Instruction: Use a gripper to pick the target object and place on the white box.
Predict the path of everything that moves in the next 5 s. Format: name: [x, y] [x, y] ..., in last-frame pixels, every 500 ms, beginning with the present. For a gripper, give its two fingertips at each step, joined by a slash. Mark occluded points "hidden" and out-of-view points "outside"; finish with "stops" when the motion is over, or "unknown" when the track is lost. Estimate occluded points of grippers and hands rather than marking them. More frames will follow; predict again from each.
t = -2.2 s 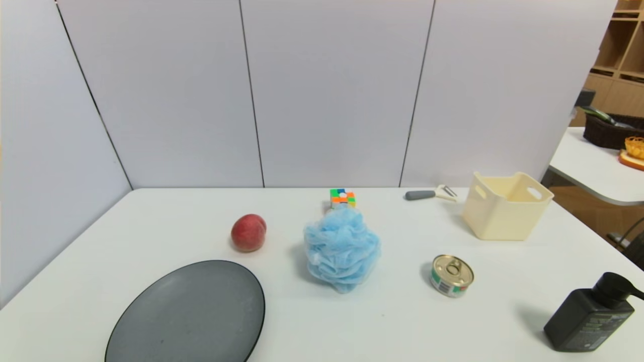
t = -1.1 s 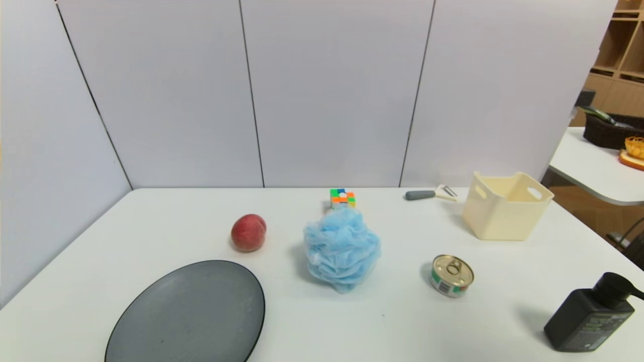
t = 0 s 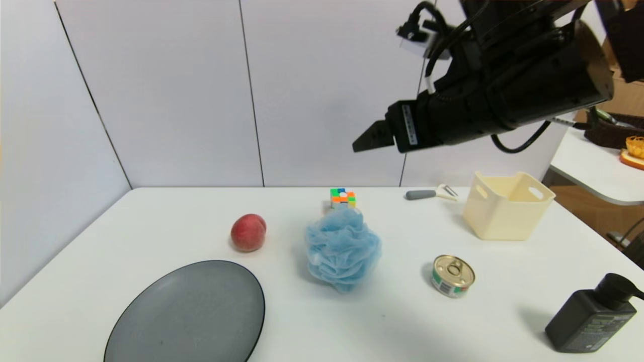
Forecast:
blue mesh bath sponge: [342, 249] [342, 249] [342, 249] [343, 249] [344, 247] [345, 244] [346, 243] [346, 219] [345, 194] [385, 136] [478, 103]
robot's right gripper: [352, 154]/[405, 144] [324, 217]/[379, 208] [321, 233]/[372, 219] [313, 244]/[361, 229] [321, 251]/[365, 237] [324, 255]/[367, 242] [329, 254]/[359, 245] [332, 243]/[352, 237] [331, 223]/[352, 217] [364, 130]/[386, 125] [461, 105]/[484, 101]

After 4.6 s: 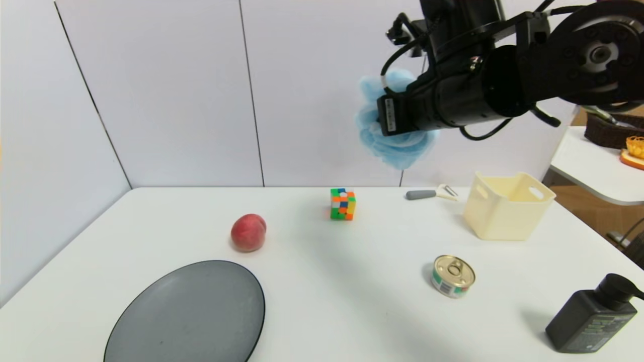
blue mesh bath sponge: [399, 120] [493, 103] [525, 136] [542, 154] [541, 159] [535, 164] [530, 169] [524, 173] stops
robot's right gripper: [381, 123]/[403, 118] [480, 103]/[504, 99] [525, 132]/[549, 128] [528, 152]/[551, 150] [527, 158]/[549, 156] [514, 161]/[559, 157] [513, 155]/[568, 149] [523, 85]/[591, 78] [584, 49]/outside outside outside

